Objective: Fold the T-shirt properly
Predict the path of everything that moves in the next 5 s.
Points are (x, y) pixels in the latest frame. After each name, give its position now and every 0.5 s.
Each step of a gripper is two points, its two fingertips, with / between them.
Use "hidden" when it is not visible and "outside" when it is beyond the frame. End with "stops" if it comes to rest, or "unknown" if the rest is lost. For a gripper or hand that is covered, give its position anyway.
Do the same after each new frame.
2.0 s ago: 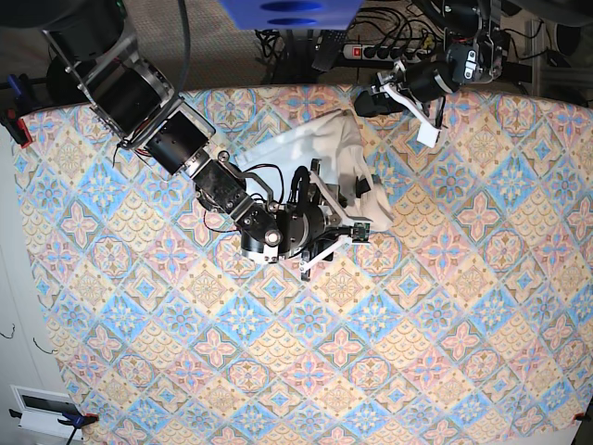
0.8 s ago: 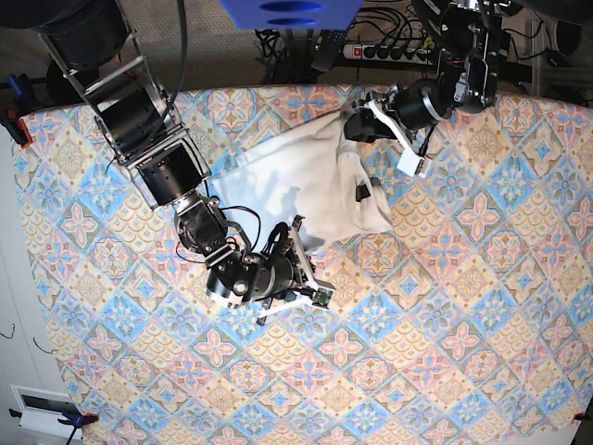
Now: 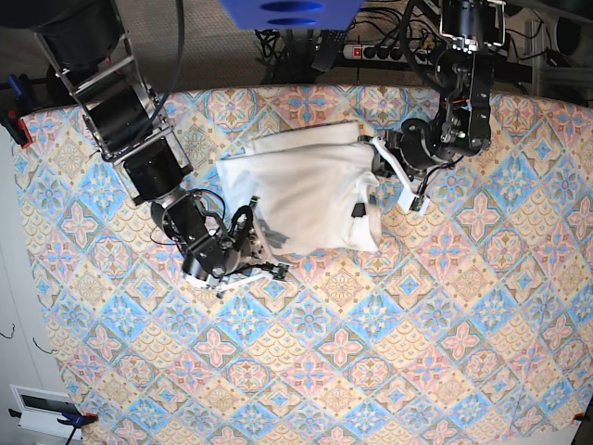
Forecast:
white T-shirt: (302, 189) (289, 197) (288, 200) (287, 202) (286, 204) (286, 204) (287, 204) (276, 211) (248, 215) (236, 217) (236, 217)
robot's left gripper: (376, 165)/(375, 165) (351, 219)/(349, 218) (345, 248)/(344, 247) (383, 197)/(363, 193) (368, 192)/(350, 193) (354, 160)/(343, 163) (344, 174)/(340, 176) (321, 191)/(317, 191) (283, 233)/(279, 233) (297, 249)/(293, 248) (242, 254)/(238, 254)
robot's right gripper: (246, 238)/(245, 242) (204, 214)/(203, 218) (172, 235)/(170, 238) (178, 233)/(176, 236) (183, 236)/(181, 239) (188, 241)/(186, 245) (218, 234)/(216, 237) (210, 207)/(208, 210) (180, 186)/(178, 189) (160, 204)/(158, 206) (189, 193)/(186, 196)

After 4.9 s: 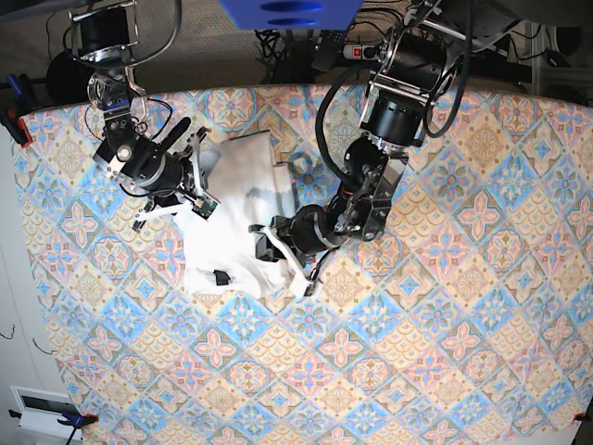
white T-shirt: (236, 217) (236, 217) (238, 218) (235, 220) (233, 221) (233, 221) (226, 222) (201, 231) (187, 235) stops
robot's left gripper: (251, 250)/(247, 249) (275, 240)/(271, 239) (283, 232)/(279, 231) (296, 238)/(293, 237) (380, 219)/(377, 219) (381, 194)/(378, 194) (376, 196)/(373, 196) (375, 196)/(372, 196) (378, 196)/(375, 196) (379, 198)/(376, 198) (386, 189)/(383, 189)
robot's right gripper: (190, 192)/(188, 195) (195, 177)/(193, 180) (200, 188)/(197, 190) (197, 185)/(195, 188) (247, 212)/(244, 215) (279, 217)/(277, 219) (279, 210)/(277, 211) (225, 243)/(223, 244) (218, 217)/(216, 219) (216, 193)/(214, 195) (204, 189)/(202, 191)

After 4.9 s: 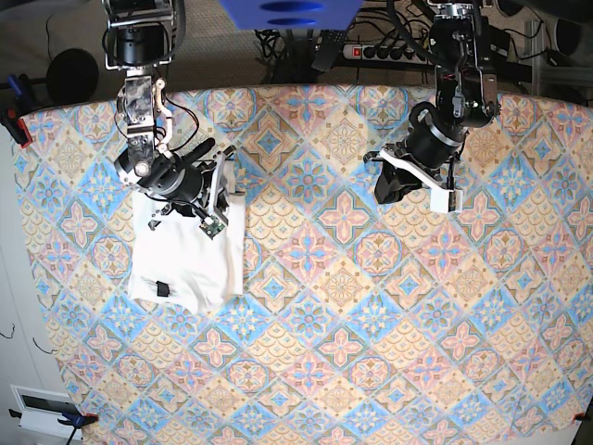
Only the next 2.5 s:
robot's left gripper: (382, 195)/(379, 195) (422, 147)/(419, 147) (456, 80)/(455, 80) (463, 28)/(462, 28) (429, 8)/(428, 8) (408, 18)/(407, 18)
robot's right gripper: (215, 197)/(212, 199) (134, 135)/(131, 137) (105, 73)/(104, 74) outside outside (192, 8)/(192, 8)

